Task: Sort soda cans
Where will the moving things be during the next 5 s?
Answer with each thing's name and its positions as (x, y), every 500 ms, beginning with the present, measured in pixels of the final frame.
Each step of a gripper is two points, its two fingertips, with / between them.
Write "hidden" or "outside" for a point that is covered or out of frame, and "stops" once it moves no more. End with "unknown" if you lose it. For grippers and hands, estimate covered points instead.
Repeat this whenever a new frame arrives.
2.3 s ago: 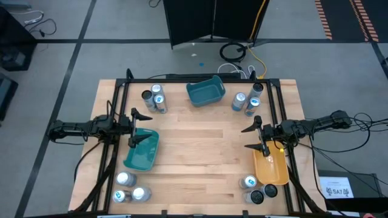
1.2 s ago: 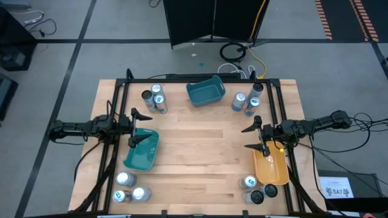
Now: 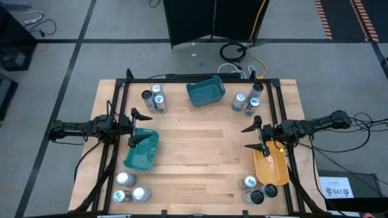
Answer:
orange plastic tray: (270, 163) (270, 163) (270, 163) (270, 163) (270, 163) (270, 163) (270, 163) (270, 163) (268, 160) (256, 150) (222, 134)
robot's right gripper: (244, 146)/(241, 133) (244, 146)/(241, 133) (243, 144)/(241, 131) (242, 137)/(241, 125) (243, 131)/(247, 123) (242, 139)/(250, 138) (243, 147)/(251, 148) (249, 152)/(259, 153) (249, 156)/(253, 156) (239, 141)/(239, 141) (201, 132)/(201, 132)

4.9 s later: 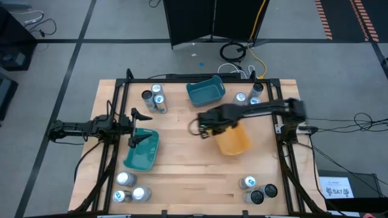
orange plastic tray: (230, 135) (201, 130) (188, 131) stops
robot's right gripper: (213, 132)/(213, 132) (184, 137)/(184, 137) (178, 143)/(178, 143) (178, 143)/(178, 143) (178, 141)/(178, 140) (180, 140)/(180, 139) (181, 140)/(182, 137) (187, 135)/(188, 130) (199, 130)/(199, 125) (206, 112)/(208, 107) (219, 118)/(222, 114)

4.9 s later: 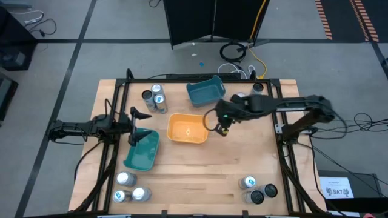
green plastic tray: (142, 149) (142, 149) (142, 149) (142, 149) (142, 149) (142, 149) (142, 149) (142, 149) (143, 149) (145, 149) (151, 144)
robot's left gripper: (152, 117)/(152, 132) (147, 109)/(144, 121) (139, 102)/(134, 113) (134, 96)/(139, 103) (122, 123)/(135, 129) (127, 133)/(140, 135) (127, 135)/(141, 137) (131, 136)/(143, 139) (132, 138)/(144, 141) (135, 142)/(144, 143) (143, 136)/(143, 136)
robot's right gripper: (219, 118)/(221, 115) (219, 106)/(222, 103) (220, 100)/(222, 97) (212, 106)/(215, 104) (209, 108)/(211, 106) (212, 114)/(214, 111) (212, 114)/(214, 111) (212, 114)/(214, 111) (212, 114)/(214, 111) (211, 115)/(214, 112) (211, 117)/(213, 114)

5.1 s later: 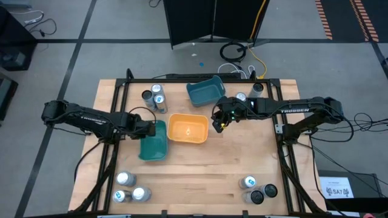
orange plastic tray: (188, 128) (194, 128) stops
robot's left gripper: (144, 135)/(144, 135) (150, 136)/(150, 136) (149, 138)/(150, 138) (148, 137)/(148, 137) (146, 139)/(149, 139) (145, 137)/(149, 138) (145, 130)/(148, 131) (149, 125)/(150, 128) (148, 131)/(149, 134) stops
robot's right gripper: (211, 118)/(213, 115) (219, 126)/(221, 122) (220, 126)/(222, 123) (216, 125)/(219, 122) (215, 126)/(218, 123) (214, 124)/(217, 121) (209, 120)/(211, 117) (195, 115)/(196, 112) (191, 120)/(191, 116) (193, 115)/(193, 112) (197, 118)/(197, 116)

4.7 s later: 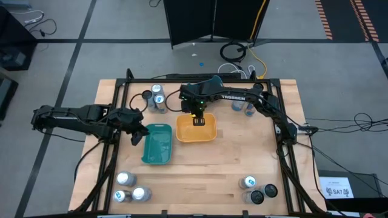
orange plastic tray: (196, 128) (197, 130) (198, 133) (195, 137) (194, 140) (194, 142) (194, 145) stops
robot's left gripper: (148, 130)/(150, 133) (149, 130)/(150, 133) (151, 129)/(152, 132) (151, 127)/(152, 130) (152, 122)/(154, 125) stops
robot's right gripper: (194, 116)/(194, 113) (200, 116)/(200, 116) (210, 124)/(210, 124) (207, 137)/(207, 137) (207, 147)/(207, 147) (207, 151)/(207, 151) (206, 148)/(206, 149) (203, 149)/(205, 149) (205, 145)/(207, 145) (208, 122)/(210, 122) (206, 108)/(211, 106)

